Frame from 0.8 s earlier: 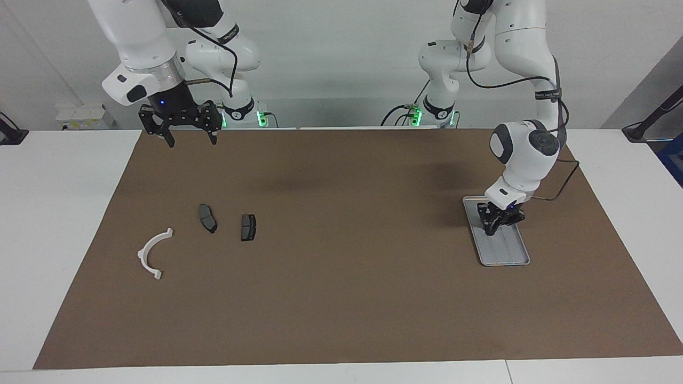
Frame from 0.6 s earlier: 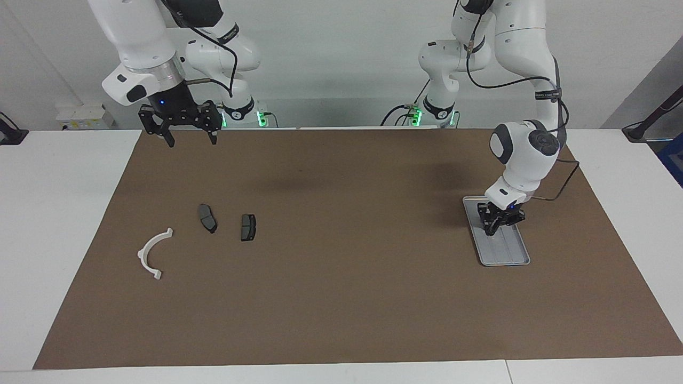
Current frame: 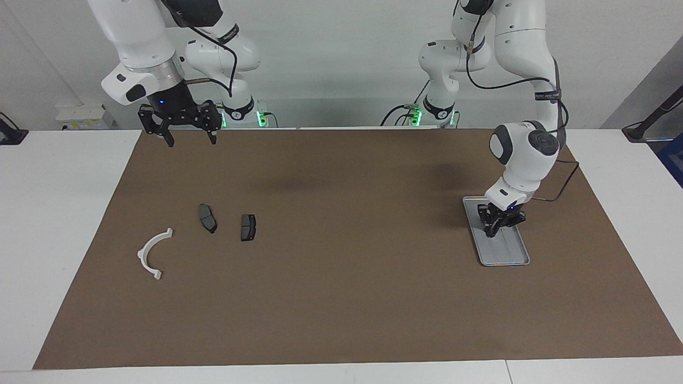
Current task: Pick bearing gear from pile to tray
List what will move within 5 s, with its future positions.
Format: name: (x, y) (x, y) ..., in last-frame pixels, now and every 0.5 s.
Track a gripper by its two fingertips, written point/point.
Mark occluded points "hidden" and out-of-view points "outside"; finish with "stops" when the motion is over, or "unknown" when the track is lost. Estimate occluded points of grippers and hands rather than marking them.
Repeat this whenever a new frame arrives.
robot's left gripper: (489, 230)/(495, 231) (490, 233)/(495, 234) (490, 234)/(496, 235) (489, 235)/(498, 236) (488, 235)/(501, 237) (486, 227)/(502, 230) (493, 211)/(512, 214) (503, 200)/(522, 200) (519, 168)/(540, 168) (522, 144)/(554, 144) (522, 142)/(556, 142)

